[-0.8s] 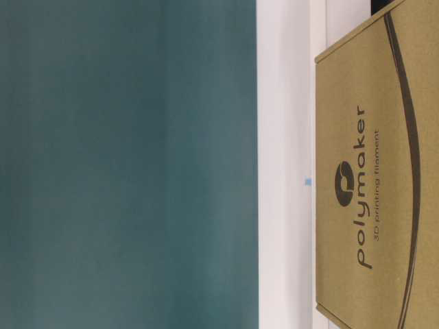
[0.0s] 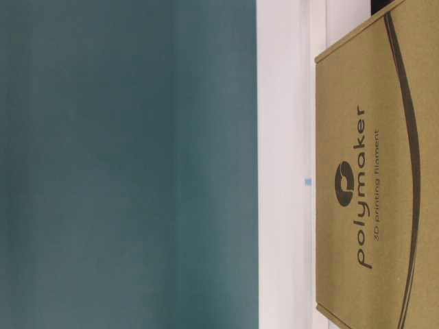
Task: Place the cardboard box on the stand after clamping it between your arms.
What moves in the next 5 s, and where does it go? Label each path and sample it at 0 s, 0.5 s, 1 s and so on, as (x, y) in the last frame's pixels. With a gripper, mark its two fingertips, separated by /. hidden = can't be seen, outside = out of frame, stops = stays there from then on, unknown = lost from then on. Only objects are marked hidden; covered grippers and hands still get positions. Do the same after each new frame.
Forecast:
brown cardboard box: (401, 182) (401, 182) (401, 183) (401, 192) (359, 198) (296, 201) (263, 192) (252, 180) (259, 182) stops
left gripper: outside outside outside outside outside outside outside (273, 313)/(273, 319) (268, 301)/(268, 305) (264, 291)/(264, 295) (264, 293)/(264, 297)
right gripper: outside outside outside (427, 38)/(427, 32) (369, 35)/(369, 29) (290, 31)/(290, 25) (271, 36)/(271, 30) (267, 55)/(267, 50) (272, 68)/(272, 63) (275, 77)/(275, 72) (273, 76)/(273, 72)

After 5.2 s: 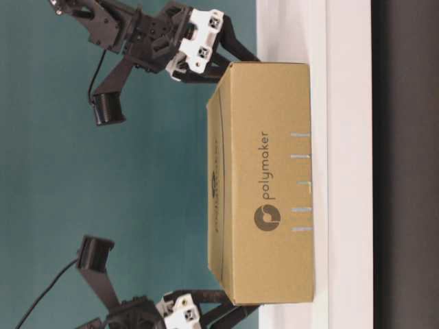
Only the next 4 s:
left gripper: (265, 297)/(265, 301) (224, 303)/(226, 309) outside outside outside outside outside outside outside
right gripper: (272, 74)/(272, 69) (246, 55)/(250, 49) (177, 27)/(184, 23) outside outside outside outside outside outside

